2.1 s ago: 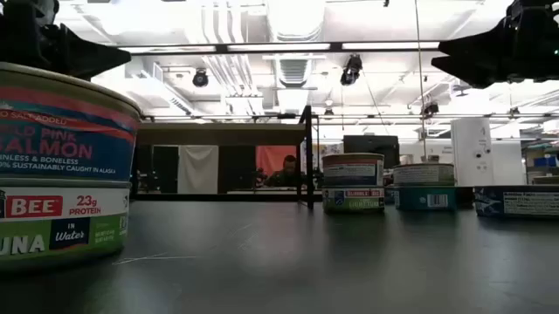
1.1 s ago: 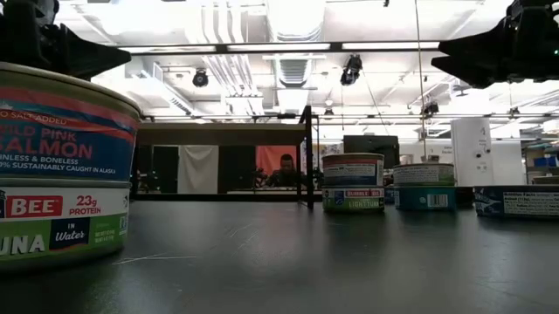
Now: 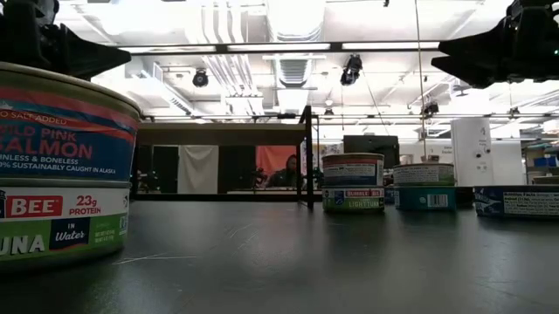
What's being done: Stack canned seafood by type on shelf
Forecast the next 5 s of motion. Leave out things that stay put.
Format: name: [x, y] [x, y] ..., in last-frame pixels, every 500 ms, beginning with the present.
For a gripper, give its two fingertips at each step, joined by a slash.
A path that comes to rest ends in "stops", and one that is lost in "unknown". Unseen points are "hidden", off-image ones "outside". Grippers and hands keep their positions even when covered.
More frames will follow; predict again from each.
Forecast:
left gripper: [130, 55]/[130, 59] [130, 55]/[130, 59] [130, 55]/[130, 59] [128, 50]/[129, 53] [124, 31]/[127, 37] [127, 34]/[129, 39] [133, 9]/[137, 13] [136, 12]/[142, 16] [129, 33]/[141, 34] [118, 56]/[140, 49] [107, 78]/[138, 64]
right gripper: [438, 46]/[431, 62] [438, 46]/[431, 62] [438, 46]/[431, 62] [438, 46]/[431, 62] [441, 31]/[432, 63] [436, 6]/[430, 40] [419, 10]/[419, 42] [420, 27]/[422, 56] [425, 36]/[426, 62] stops

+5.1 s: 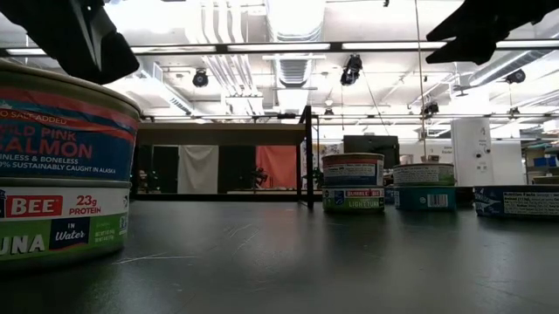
left gripper: [105, 83]/[138, 67] [105, 81]/[140, 65] [112, 89]/[143, 71] [98, 108]/[136, 84] [84, 112]/[128, 94] [79, 113]/[128, 96] [72, 120]/[124, 103] [64, 117]/[120, 102] [66, 117]/[122, 103] [79, 120]/[129, 104] [94, 119]/[132, 97]
right gripper: [426, 37]/[425, 60] [426, 38]/[425, 61] [426, 37]/[425, 60] [428, 36]/[425, 60] [431, 33]/[430, 63] [431, 38]/[430, 68] [429, 58]/[428, 84] [427, 62]/[427, 86] stops

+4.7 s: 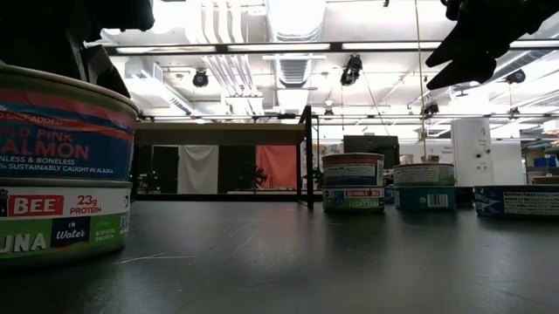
blue and pink salmon can: [53, 128] [62, 134] [70, 140] [73, 142] [73, 142] [73, 142] [73, 142] [73, 142] [73, 142] [71, 142] [63, 134]
green Bumble Bee tuna can: [52, 222] [60, 219] [68, 216] stops
left gripper: [86, 120]/[131, 103] [100, 118]/[133, 93] [115, 116]/[135, 84] [100, 99]/[124, 63] [65, 71]/[105, 35] [38, 51]/[90, 12] [33, 64]/[77, 17] [3, 76]/[32, 33] [21, 87]/[43, 26] [24, 100]/[44, 28] [7, 113]/[31, 38]
right gripper: [425, 65]/[427, 87] [425, 65]/[427, 87] [425, 65]/[427, 87] [418, 57]/[421, 74] [408, 44]/[411, 53] [394, 29]/[398, 32] [370, 12]/[374, 17] [362, 19]/[366, 24] [363, 22]/[367, 26] stops

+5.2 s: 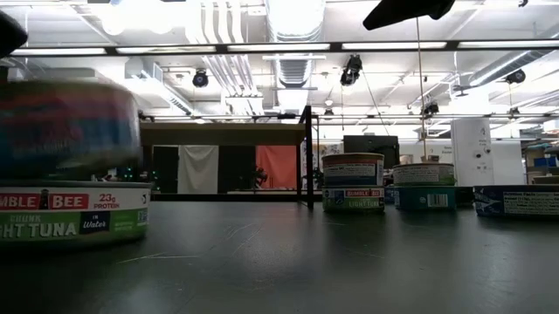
blue and pink salmon can: [59, 130] [54, 113] [57, 115] [61, 116] stops
left gripper: [0, 118]/[25, 40] [0, 120]/[12, 45] outside outside outside outside outside outside outside outside outside
right gripper: [363, 24]/[368, 28] [363, 24]/[368, 28] [369, 24]/[373, 28] [374, 25]/[378, 29] [379, 25]/[383, 30] [433, 31]/[439, 35] [474, 33]/[480, 37] [483, 36]/[490, 39] [486, 36]/[492, 40] stops

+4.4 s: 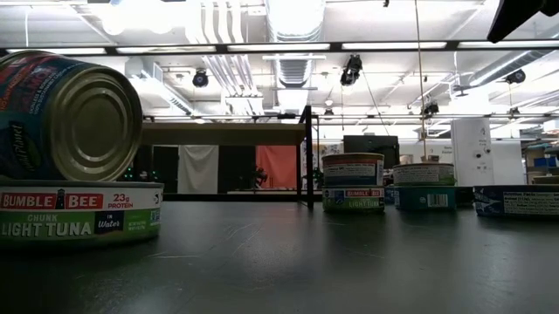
blue and pink salmon can: [64, 118] [64, 118] [64, 118] [65, 118] [68, 118] [103, 95] [232, 5] [258, 24] [218, 52] [185, 75] [178, 87]
left gripper: outside outside outside [38, 68]/[116, 62] [37, 84]/[105, 87] [70, 78]/[125, 86] [209, 3]/[242, 6] [250, 19]/[250, 24] [214, 43]/[204, 51] [184, 62]/[169, 73] [178, 74]/[162, 84]
right gripper: [487, 38]/[493, 42] [487, 38]/[493, 42] [487, 38]/[493, 42] [486, 38]/[493, 42] [486, 38]/[492, 42] [484, 38]/[490, 41] [473, 34]/[479, 38] [451, 29]/[456, 32] [448, 21]/[453, 25] stops

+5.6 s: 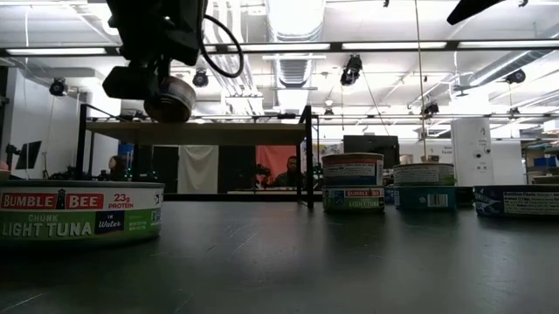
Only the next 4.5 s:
blue and pink salmon can: [170, 100] [171, 102] [175, 104] [179, 104] [179, 105] [178, 109] stops
left gripper: [171, 89]/[154, 97] [173, 93]/[155, 102] [176, 96]/[158, 105] [181, 95]/[166, 104] [181, 100]/[171, 109] [180, 96]/[174, 104] [186, 61]/[186, 67] [188, 29]/[193, 34] [188, 43]/[193, 48] [183, 88]/[188, 93]

